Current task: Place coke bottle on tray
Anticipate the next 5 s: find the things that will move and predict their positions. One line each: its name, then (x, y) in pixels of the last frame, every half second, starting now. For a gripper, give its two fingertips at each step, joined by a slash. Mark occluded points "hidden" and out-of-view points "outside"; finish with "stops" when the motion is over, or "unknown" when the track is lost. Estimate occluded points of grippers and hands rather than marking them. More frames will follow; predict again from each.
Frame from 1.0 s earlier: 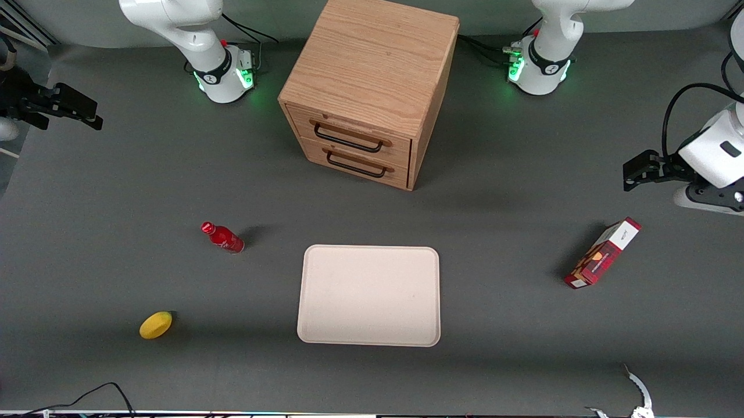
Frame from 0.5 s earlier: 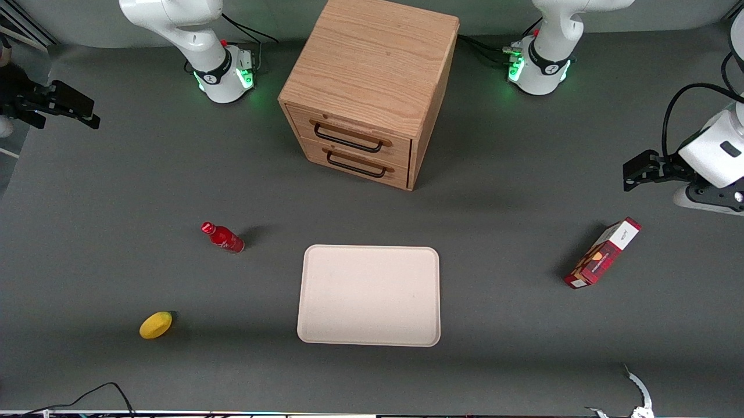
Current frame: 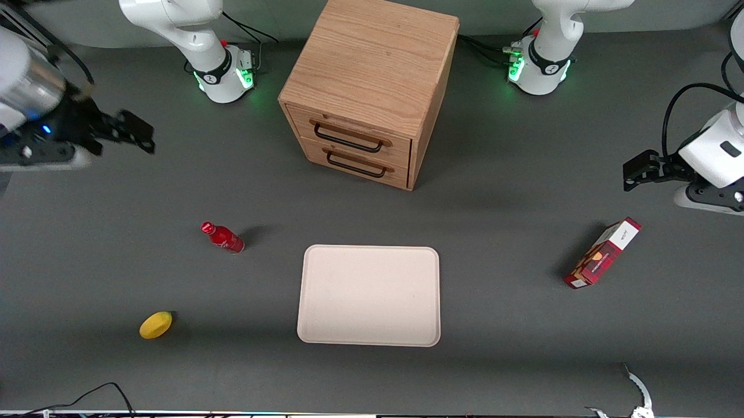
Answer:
red coke bottle: (224, 238) (224, 238) (224, 238) (225, 238) (224, 238) (212, 237) (242, 255) (272, 272) (300, 288) (310, 289) (315, 294)
gripper: (106, 154)/(154, 153) (166, 223)/(205, 225) (187, 233)/(221, 236) (198, 231)/(228, 233) (209, 233)/(220, 234) (186, 228)/(198, 228) (121, 191)/(137, 191) (209, 251)/(221, 255) (285, 280)/(295, 287) (301, 272)/(311, 279) (301, 285)/(311, 292)

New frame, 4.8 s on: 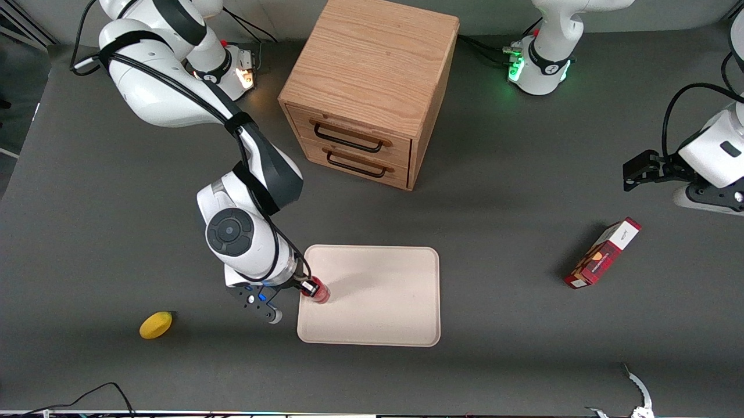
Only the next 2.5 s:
gripper: (300, 280)/(310, 287) (301, 290)/(310, 296) (281, 291)/(302, 306) (173, 201)/(219, 214) (44, 124)/(93, 130) (75, 134)/(118, 139)

